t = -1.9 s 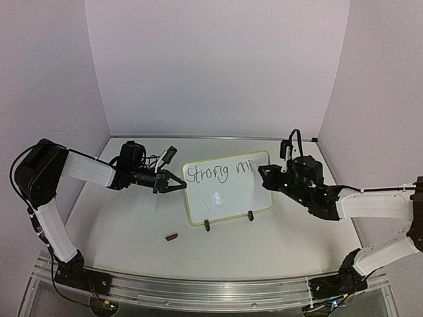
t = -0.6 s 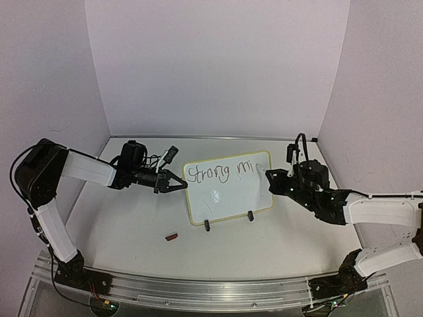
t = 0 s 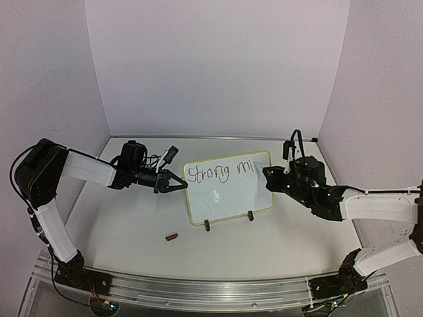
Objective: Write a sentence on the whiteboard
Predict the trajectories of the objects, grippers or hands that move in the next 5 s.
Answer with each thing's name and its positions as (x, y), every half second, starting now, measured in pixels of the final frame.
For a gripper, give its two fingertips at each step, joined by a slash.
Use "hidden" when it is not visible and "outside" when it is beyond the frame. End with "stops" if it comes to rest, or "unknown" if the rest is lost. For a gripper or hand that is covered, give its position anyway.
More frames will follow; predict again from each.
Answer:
white marker pen: (264, 170) (265, 174) (265, 176) (265, 173) (266, 170) (267, 172) (270, 175) (275, 173) (273, 174) (269, 172) (272, 178)
right gripper: (263, 171)/(264, 168) (264, 175)/(265, 172) (264, 178)/(265, 175) (264, 174)/(265, 171) (264, 171)/(266, 168) (266, 173)/(267, 170) (268, 177)/(270, 174) (273, 174)/(275, 171) (272, 175)/(273, 172) (268, 173)/(269, 170) (270, 180)/(272, 177)

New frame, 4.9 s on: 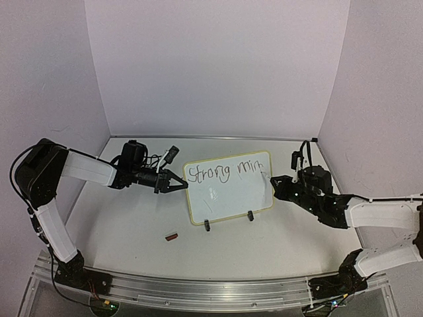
white marker pen: (272, 179) (271, 174) (270, 164) (271, 170) (273, 174) (274, 176) (280, 172) (281, 174) (279, 177) stops
right gripper: (270, 180)/(272, 178) (270, 175)/(271, 172) (268, 165)/(270, 162) (270, 171)/(271, 168) (272, 176)/(273, 173) (272, 178)/(274, 175) (279, 174)/(280, 171) (280, 175)/(281, 172) (278, 179)/(279, 176) stops

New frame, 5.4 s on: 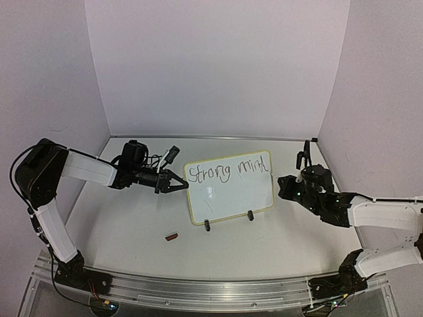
white marker pen: (280, 179) (276, 180) (261, 186) (233, 193) (210, 199) (208, 201) (207, 203) (208, 208) (208, 211) (207, 213) (211, 206)
right gripper: (278, 180)/(280, 178) (274, 182)/(276, 179) (260, 188)/(261, 185) (231, 194)/(232, 191) (208, 201)/(210, 197) (206, 203)/(208, 200) (205, 204)/(206, 201) (206, 209)/(207, 206) (206, 213)/(208, 209) (205, 215)/(206, 211) (210, 207)/(211, 204)

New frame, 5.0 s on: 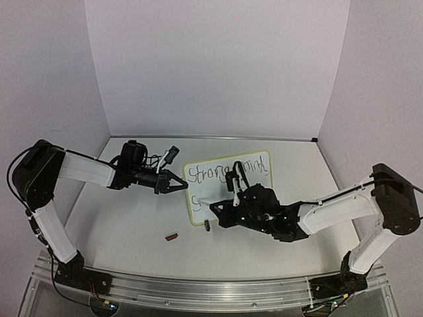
white marker pen: (211, 206) (214, 206) (214, 206) (215, 205) (218, 201) (219, 197) (218, 197) (219, 204) (222, 207) (225, 206) (224, 202)
right gripper: (210, 207)/(211, 204) (212, 207)/(213, 204) (212, 207)/(214, 204) (213, 206)/(215, 203) (216, 203)/(217, 200) (217, 199)/(218, 196) (216, 199)/(217, 196) (217, 206)/(219, 202) (220, 208)/(222, 205) (223, 207)/(224, 204) (222, 203)/(224, 200)

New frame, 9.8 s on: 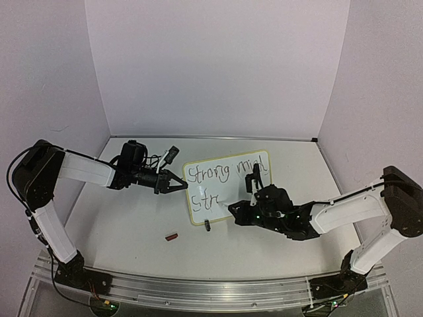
white marker pen: (230, 207) (231, 204) (231, 199) (233, 197) (233, 201) (235, 205) (234, 202) (234, 198) (237, 201) (239, 202) (244, 197)
right gripper: (228, 209)/(229, 205) (229, 205)/(231, 202) (229, 200)/(231, 198) (231, 199)/(233, 196) (231, 202)/(233, 199) (233, 207)/(234, 203) (232, 203)/(234, 200) (232, 199)/(233, 196) (235, 202)/(237, 199) (237, 203)/(238, 200) (242, 199)/(243, 196)

